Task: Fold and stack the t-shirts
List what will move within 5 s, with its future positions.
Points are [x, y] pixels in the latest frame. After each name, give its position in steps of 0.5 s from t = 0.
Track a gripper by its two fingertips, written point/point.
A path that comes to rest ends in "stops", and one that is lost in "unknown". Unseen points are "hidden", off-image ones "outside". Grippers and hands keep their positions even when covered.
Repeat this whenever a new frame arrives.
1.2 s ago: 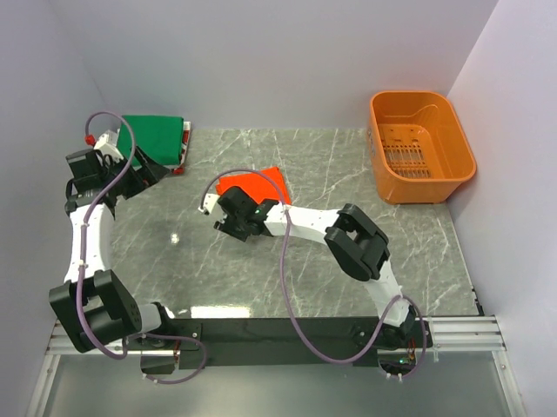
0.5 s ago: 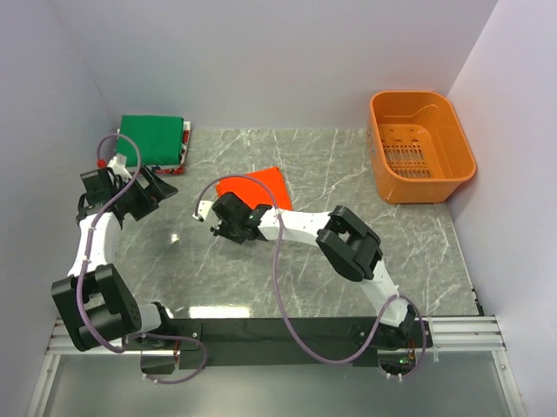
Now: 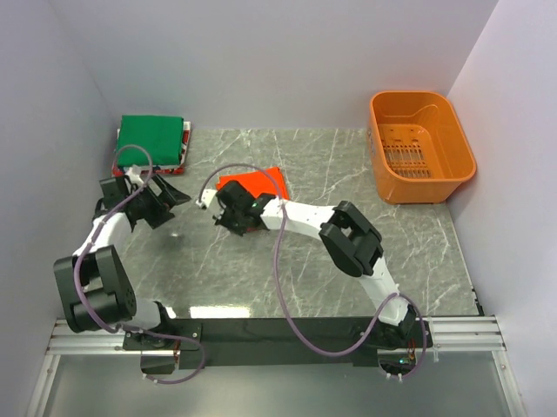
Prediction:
folded orange t-shirt: [255, 196] [256, 196] [252, 198] [251, 198] [240, 191] [214, 161] [191, 143] [185, 128] [182, 118] [167, 120] [158, 126]
robot's left gripper: [174, 214]/[189, 198] [211, 219]/[223, 199] [225, 199]/[233, 182] [230, 189]/[236, 178] [230, 167]/[231, 166] [209, 137]/[210, 137] [191, 119]/[193, 119] [185, 98]/[186, 98] [183, 89]/[184, 89] [165, 89]/[167, 89] [145, 99]/[146, 100]
robot's right gripper: [233, 228]/[233, 228] [233, 213]/[233, 213] [225, 202]/[225, 202] [224, 202]/[224, 202] [224, 190]/[230, 185] [271, 180]/[283, 174] stops

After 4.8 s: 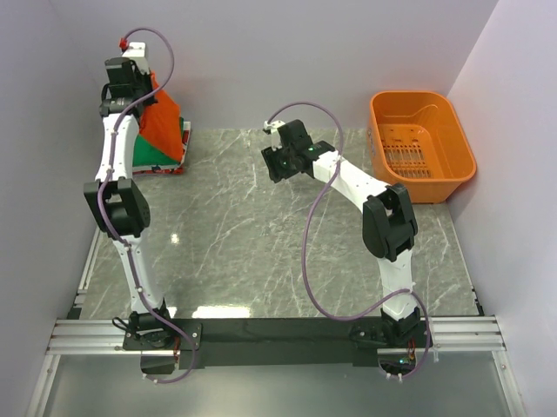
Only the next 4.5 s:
folded orange t-shirt: [159, 122] [158, 131] [157, 134] [151, 134] [149, 134] stops
robot's left gripper: [150, 91]/[152, 91] [141, 108]/[142, 108] [135, 108]/[136, 108] [117, 119]/[128, 122] [95, 111]/[110, 112] [109, 108]/[114, 108] [117, 129]/[124, 128] [90, 109]/[119, 106] [148, 105]/[179, 109] [189, 198]/[216, 201]
robot's right gripper: [271, 178]/[283, 172] [271, 182]/[282, 177] [271, 183]/[282, 177] [271, 183]/[282, 177] [272, 187]/[283, 182] [273, 190]/[283, 185] [274, 191]/[284, 186] [284, 186]/[301, 178] [315, 175]/[336, 166] [329, 235]/[350, 225]

